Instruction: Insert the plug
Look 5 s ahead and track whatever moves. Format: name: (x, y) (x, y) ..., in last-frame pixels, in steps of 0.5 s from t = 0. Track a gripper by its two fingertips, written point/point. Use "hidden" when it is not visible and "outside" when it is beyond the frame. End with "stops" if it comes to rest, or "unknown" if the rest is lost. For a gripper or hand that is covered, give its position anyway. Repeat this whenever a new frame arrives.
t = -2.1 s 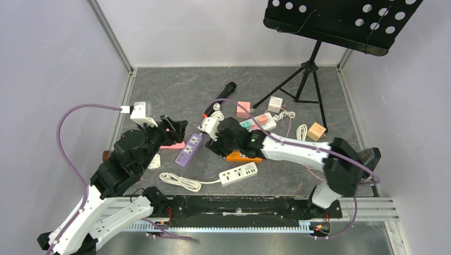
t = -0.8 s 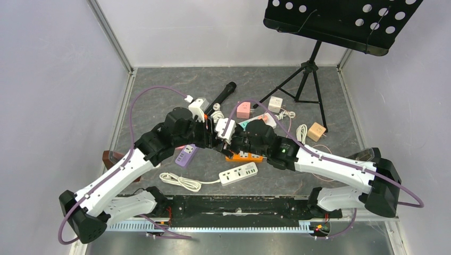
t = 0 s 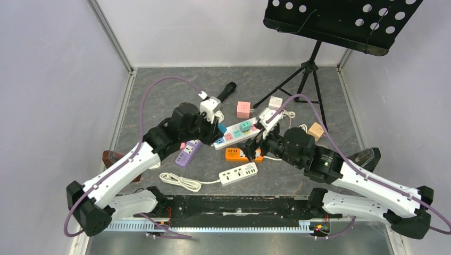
robot's left gripper: (221, 133)/(223, 134) (230, 132)/(231, 134) (230, 128)/(230, 130) (228, 129)/(229, 132) (229, 130)/(230, 132) (229, 130)/(230, 132) (228, 130)/(229, 132) (229, 130)/(230, 132) stops
robot's right gripper: (237, 143)/(254, 125) (256, 141)/(276, 133) (261, 135)/(281, 132) (262, 134)/(283, 131) (262, 135)/(283, 132) stops

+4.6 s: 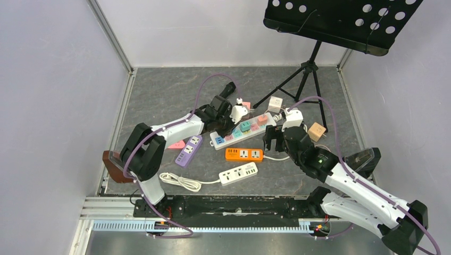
robot's left gripper: (230, 132)/(231, 134) (232, 133)/(233, 135) (237, 138)/(239, 140) (236, 137)/(240, 141) (228, 120)/(241, 130) (203, 115)/(220, 120) (199, 144)/(213, 147) (182, 144)/(197, 141) (170, 131)/(185, 124) (159, 113)/(175, 106) (173, 126)/(187, 120)
robot's right gripper: (264, 137)/(284, 134) (261, 140)/(281, 136) (261, 143)/(281, 140) (261, 141)/(282, 138) (263, 138)/(283, 135) (264, 135)/(284, 133) (257, 147)/(271, 144) (255, 152)/(270, 148) (254, 150)/(270, 144) (244, 150)/(258, 144) (259, 154)/(273, 152)

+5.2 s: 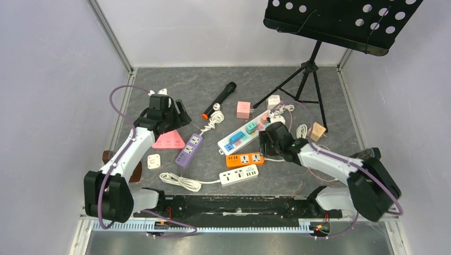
blue plug adapter: (237, 137) (232, 133) (225, 127) (225, 126) (225, 126) (225, 126) (225, 126) (225, 126) hidden (225, 126) (225, 126)
pink cube plug adapter: (243, 110) (243, 110) (241, 107) (240, 106) (240, 106) (240, 106) (230, 98) (223, 99) (224, 123) (228, 131) (226, 134)
white power strip with coloured sockets: (248, 132) (245, 131) (240, 125) stops
robot's left gripper: (177, 125)/(190, 120) (184, 126)/(197, 121) (186, 122)/(198, 117) (188, 122)/(200, 117) (188, 119)/(201, 114) (186, 117)/(199, 112) (183, 113)/(196, 109) (194, 109)/(206, 107) (201, 110)/(208, 126) (216, 119)/(214, 140) (226, 123)/(221, 144)
robot's right gripper: (261, 149)/(274, 148) (245, 138)/(255, 136) (237, 134)/(246, 131) (237, 113)/(251, 109) (233, 102)/(250, 96) (236, 106)/(247, 101) (228, 104)/(238, 99) (223, 98)/(231, 92) (226, 121)/(230, 116) (231, 128)/(232, 123) (230, 129)/(228, 128)

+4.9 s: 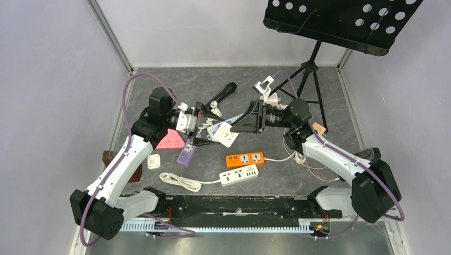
pink cube plug adapter: (226, 134) (225, 136) (226, 132) (227, 128) (226, 127) (224, 128) (222, 130) (221, 132) (222, 132) (215, 127) (200, 129)
robot's left gripper: (225, 122)/(220, 143) (228, 128)/(222, 146) (228, 125)/(224, 142) (226, 121)/(225, 136) (225, 121)/(225, 137) (223, 123)/(222, 139) (221, 125)/(221, 141) (219, 126)/(219, 142) (216, 126)/(217, 145) (197, 114)/(205, 131) (161, 107)/(183, 116)
robot's right gripper: (231, 129)/(229, 127) (228, 131)/(226, 130) (226, 127)/(227, 124) (233, 131)/(236, 110) (223, 138)/(227, 117) (224, 136)/(227, 122) (222, 137)/(226, 123) (221, 139)/(224, 124) (223, 139)/(226, 125) (219, 133)/(223, 119) (198, 135)/(202, 124)

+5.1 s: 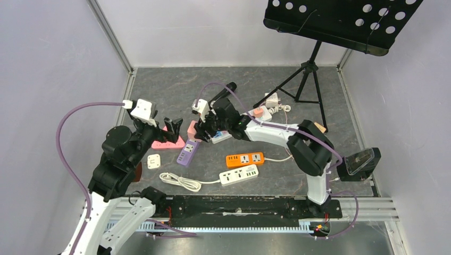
robot's left gripper: (160, 110)/(182, 117) (162, 111)/(184, 117) (162, 111)/(184, 117) (163, 113)/(184, 119) (166, 117)/(187, 121) (167, 119)/(188, 123) (168, 121)/(188, 125) (168, 121)/(188, 125) (168, 120)/(188, 124) (168, 119)/(188, 124) (165, 117)/(186, 121)

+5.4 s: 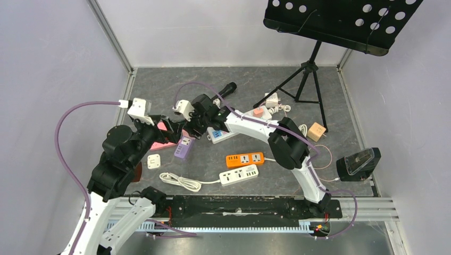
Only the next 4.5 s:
robot's right gripper: (192, 134)/(197, 123) (192, 134)/(199, 122) (193, 137)/(203, 123) (187, 135)/(196, 119) (181, 130)/(190, 116) (188, 131)/(194, 121) (192, 134)/(198, 124) (188, 130)/(196, 121) (189, 135)/(199, 120) (185, 128)/(192, 117)

